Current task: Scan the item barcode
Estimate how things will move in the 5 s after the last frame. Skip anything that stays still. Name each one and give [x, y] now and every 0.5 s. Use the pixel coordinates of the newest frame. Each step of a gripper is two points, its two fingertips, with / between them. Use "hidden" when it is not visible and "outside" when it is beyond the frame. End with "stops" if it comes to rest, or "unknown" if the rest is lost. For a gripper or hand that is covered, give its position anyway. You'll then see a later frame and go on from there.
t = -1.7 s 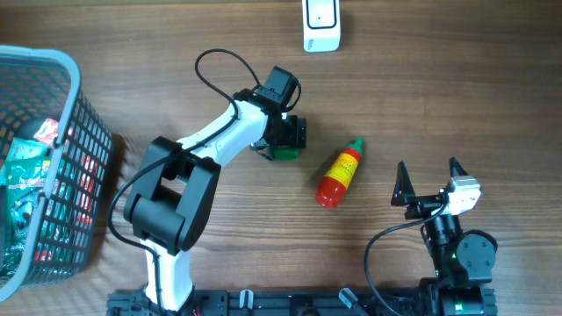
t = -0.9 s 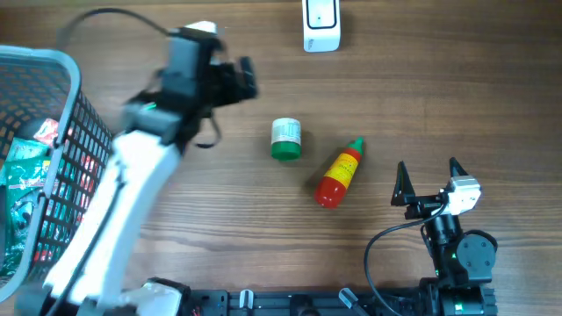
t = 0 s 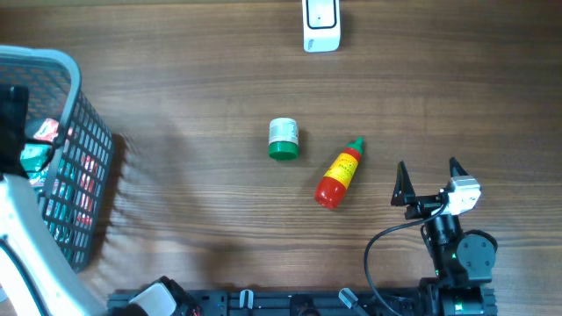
green 3M glove pack: [37, 215] [37, 215] [37, 215] [37, 214] [35, 209] [44, 177] [62, 128] [81, 79] [151, 74] [220, 112] [247, 145]
robot's left gripper: outside/[5, 98] [33, 220]/outside [52, 218]/[8, 208] [43, 228]/outside [36, 218]/[35, 218] [10, 197]/[9, 196] outside [39, 61]/[39, 59] [172, 69]/[173, 69] [240, 98]/[241, 98] [251, 149]/[252, 149]

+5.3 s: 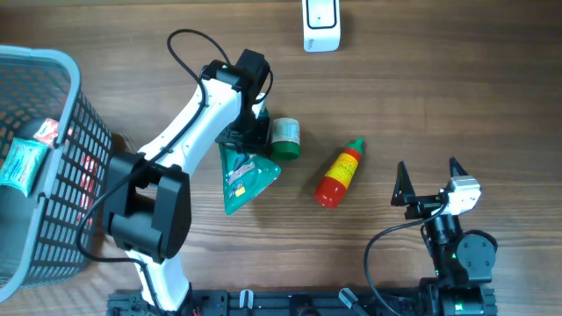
green 3M glove pack: [247, 153] [240, 162] stops
light teal wipes packet: [22, 164] [22, 164] [22, 164] [22, 164] [22, 164] hidden [22, 164] [22, 164] hidden [22, 159] [15, 141]
robot's left gripper: [249, 150]/[253, 151] [234, 141]/[275, 144] [241, 92]/[284, 95] [213, 68]/[260, 68] [164, 32]/[217, 26] [43, 0]/outside outside [26, 171]/outside [47, 179]/[23, 152] [32, 189]/[17, 175] [20, 175]/[20, 174]

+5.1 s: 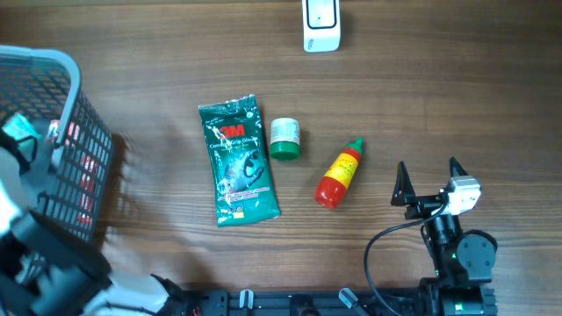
light teal wipes packet: [14, 137] [108, 111] [284, 99] [319, 126] [318, 127] stops
robot's left gripper: [7, 164]/[6, 164] outside [261, 83]/[261, 83] [314, 113]/[314, 113] [309, 116]/[317, 117] [261, 61]/[312, 68] [189, 52]/[248, 43] outside/[43, 26] outside [49, 157]/[54, 130] [63, 155]/[68, 134]

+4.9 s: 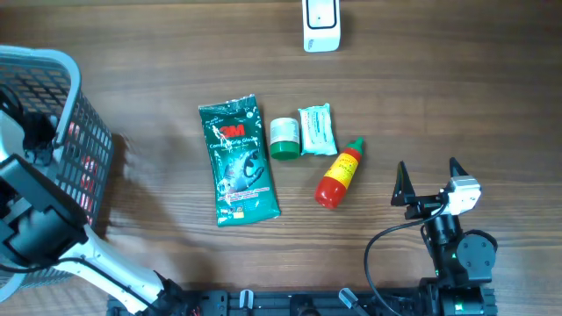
small pink tissue pack: [61, 132] [50, 137] [123, 139] [217, 141] [285, 174] [295, 191] stops
robot's left gripper: [60, 157]/[66, 134] [65, 144]/[65, 144] [7, 113]/[7, 112] [193, 119]/[194, 118] [278, 179]/[278, 179] [284, 192]/[288, 192] [275, 178]/[311, 179] [246, 139]/[290, 140] outside/[16, 16] [17, 152]/outside [68, 175]/[29, 153]

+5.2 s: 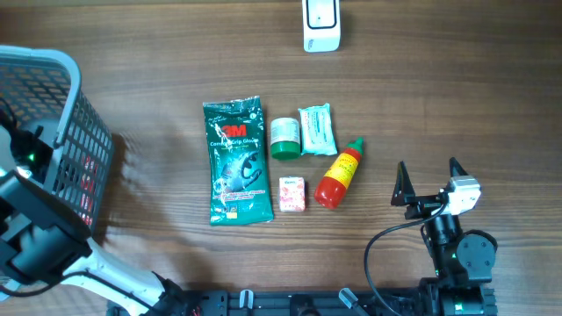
red stick sachet: [87, 189] [91, 190] [73, 192] [66, 189] [70, 184] [106, 146] [163, 84] [277, 87] [370, 126] [373, 150] [374, 150]
robot's left gripper: [78, 182]/[45, 161] [95, 193]/[66, 171] [49, 201]/[22, 171] [78, 218]/[56, 191] [72, 217]/[63, 209] [25, 179]/[25, 179] [72, 73]/[73, 73] [313, 66]/[314, 66] [392, 132]/[392, 132] [370, 126]/[382, 130] [245, 76]/[297, 87]

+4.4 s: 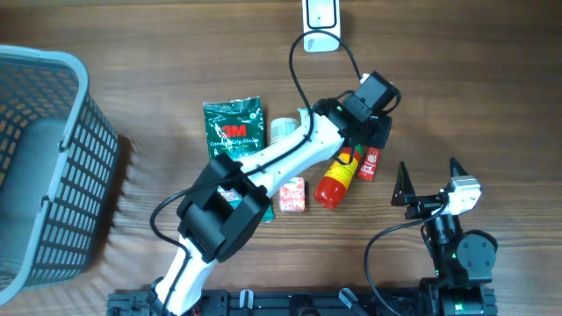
robot's left gripper: [372, 129]/[385, 132] [288, 61]/[337, 73] [179, 151]/[233, 158] [177, 156]/[230, 163] stops
robot's right gripper: [402, 163]/[449, 159] [401, 163]/[449, 159] [401, 163]/[449, 159] [402, 163]/[449, 159] [409, 161]/[460, 159] [370, 181]/[414, 156] [371, 174]/[395, 157] [349, 135]/[366, 134] [343, 144]/[357, 154] [349, 141]/[376, 161] [324, 164]/[356, 181]

